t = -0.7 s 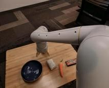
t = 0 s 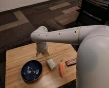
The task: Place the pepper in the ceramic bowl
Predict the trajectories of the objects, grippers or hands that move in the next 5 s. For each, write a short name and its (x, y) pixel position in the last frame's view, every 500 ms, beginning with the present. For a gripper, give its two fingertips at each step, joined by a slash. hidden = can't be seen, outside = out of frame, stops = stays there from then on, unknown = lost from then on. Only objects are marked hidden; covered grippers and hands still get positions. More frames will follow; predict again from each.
robot's right gripper: (38, 58)/(49, 57) (38, 58)/(49, 57) (38, 58)/(49, 57) (38, 58)/(49, 57) (38, 58)/(49, 57) (38, 58)/(49, 57) (38, 58)/(49, 57) (38, 58)/(49, 57) (44, 58)/(55, 59) (50, 62)/(62, 64) (53, 63)/(64, 66)

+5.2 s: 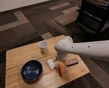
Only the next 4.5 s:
long orange pepper: (61, 69) (61, 69) (61, 69) (61, 69) (62, 68) (60, 66) (53, 64) (46, 66) (38, 68) (32, 69)
robot's right gripper: (56, 63)/(66, 66) (56, 67)/(66, 66) (57, 72)/(65, 66) (58, 73)/(65, 67) (59, 71)/(63, 68) (60, 65)/(61, 64) (49, 64)/(50, 64) (36, 67)/(37, 66) (31, 72)/(33, 68) (27, 77)/(36, 64)

